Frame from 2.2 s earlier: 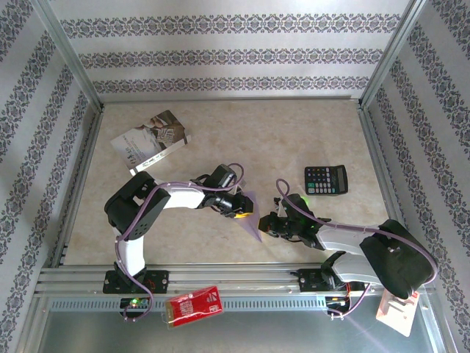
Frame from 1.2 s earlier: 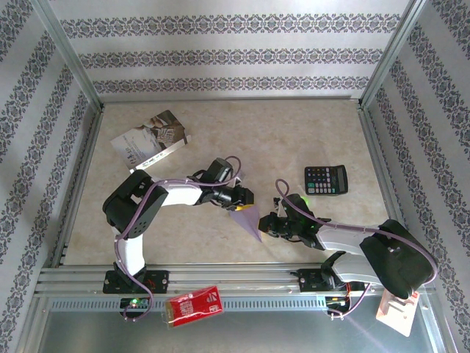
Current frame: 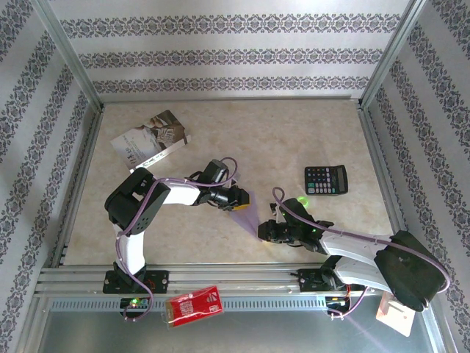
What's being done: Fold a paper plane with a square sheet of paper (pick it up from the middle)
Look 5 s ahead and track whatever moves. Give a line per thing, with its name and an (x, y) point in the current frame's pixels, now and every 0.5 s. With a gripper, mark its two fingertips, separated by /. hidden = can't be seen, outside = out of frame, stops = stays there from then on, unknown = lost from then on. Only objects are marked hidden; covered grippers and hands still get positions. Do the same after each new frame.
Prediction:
robot's right gripper: (257, 233)/(259, 233) (259, 233)/(260, 234) (258, 233)/(260, 233) (257, 227)/(260, 228) (254, 230)/(256, 230) (256, 230)/(257, 230) (256, 230)/(257, 230) (255, 230)/(256, 230) (256, 218)/(261, 219) (252, 215)/(256, 216) (253, 213)/(257, 214)

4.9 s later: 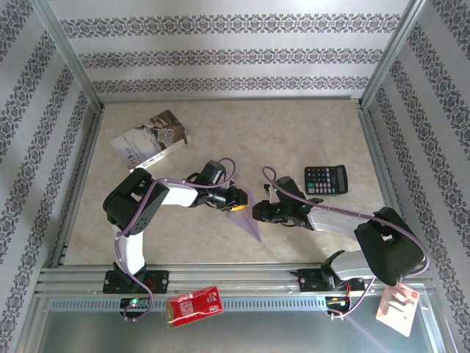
robot's right gripper: (253, 214)/(257, 214) (253, 215)/(257, 215) (253, 215)/(253, 215) (251, 217)/(251, 217) (250, 216)/(251, 217) (251, 221)/(255, 221) (251, 228)/(253, 228) (255, 236)/(256, 236) (256, 236)/(257, 236) (256, 238)/(257, 238) (257, 240)/(257, 240)

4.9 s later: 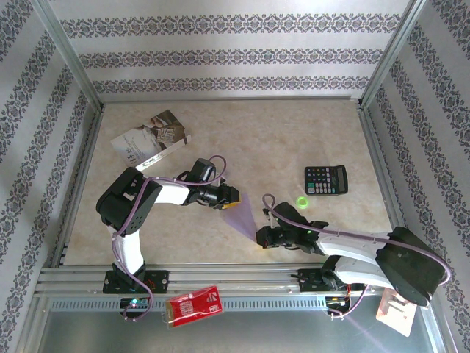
robot's right gripper: (256, 239)/(257, 239) (260, 239)/(260, 239) (252, 235)/(252, 235) (253, 239)/(253, 239) (256, 245)/(256, 245) (257, 240)/(257, 240) (245, 229)/(245, 229) (248, 233)/(248, 233) (255, 240)/(255, 240) stops

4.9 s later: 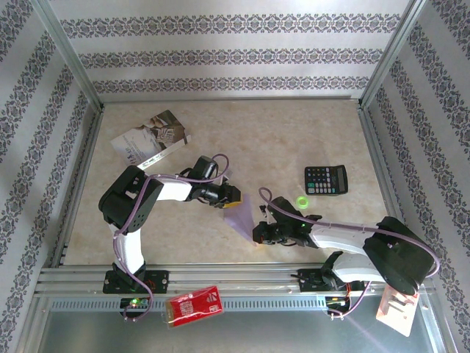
robot's left gripper: (237, 203)/(242, 201) (237, 195)/(242, 192) (249, 219)/(250, 219) (250, 226)/(250, 226) (249, 228)/(249, 228) (245, 224)/(245, 224) (239, 214)/(239, 213) (235, 206)/(235, 206) (233, 197)/(233, 197) (229, 189)/(230, 188) (217, 174)/(221, 172)

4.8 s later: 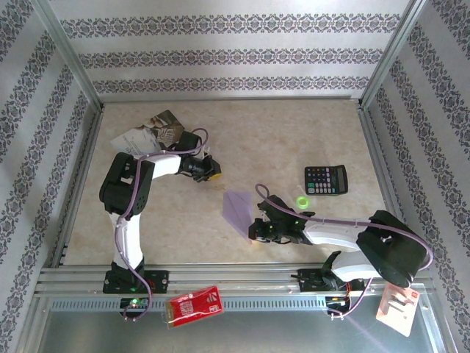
folded purple paper: (239, 213) (239, 215) (240, 217) (238, 216) (236, 216) (237, 215) (241, 209) (279, 182) (266, 196) (254, 206) (251, 206)
robot's left gripper: (219, 175)/(221, 174) (215, 189)/(221, 186) (215, 193)/(221, 189) (215, 194)/(221, 190) (215, 195)/(221, 191) (215, 196)/(221, 192) (215, 196)/(221, 192) (209, 182)/(215, 178) (192, 178)/(198, 173) (189, 186)/(195, 181) (227, 208)/(230, 206)
robot's right gripper: (250, 236)/(250, 236) (255, 221)/(262, 222) (248, 223)/(255, 223) (247, 222)/(250, 222) (245, 222)/(249, 222) (244, 224)/(248, 224) (246, 218)/(246, 218) (287, 183)/(288, 183) (260, 213)/(260, 212) (236, 213)/(243, 211) (253, 216)/(254, 216)

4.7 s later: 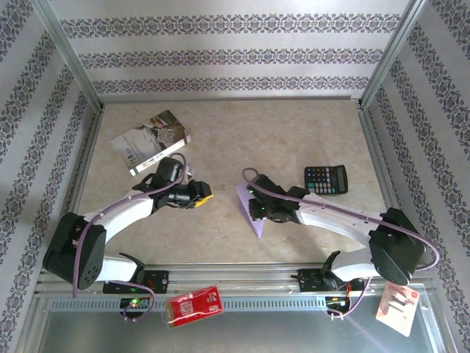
folded purple paper: (252, 207) (250, 205) (247, 202) (246, 200) (245, 199) (244, 198) (243, 198) (244, 200) (245, 201) (246, 202) (247, 204)
robot's left gripper: (207, 198)/(212, 194) (232, 207)/(234, 206) (240, 208)/(242, 207) (238, 195)/(243, 194) (239, 205)/(240, 205) (237, 208)/(237, 208) (237, 208)/(237, 208) (237, 208)/(238, 207) (234, 206)/(241, 207) (232, 213)/(243, 222) (234, 212)/(242, 220)
robot's right gripper: (253, 210)/(256, 210) (251, 217)/(251, 217) (242, 219)/(243, 220) (261, 200)/(267, 202) (260, 203)/(268, 206) (255, 199)/(263, 203) (251, 199)/(258, 202) (253, 200)/(254, 201) (252, 203)/(252, 203) stops

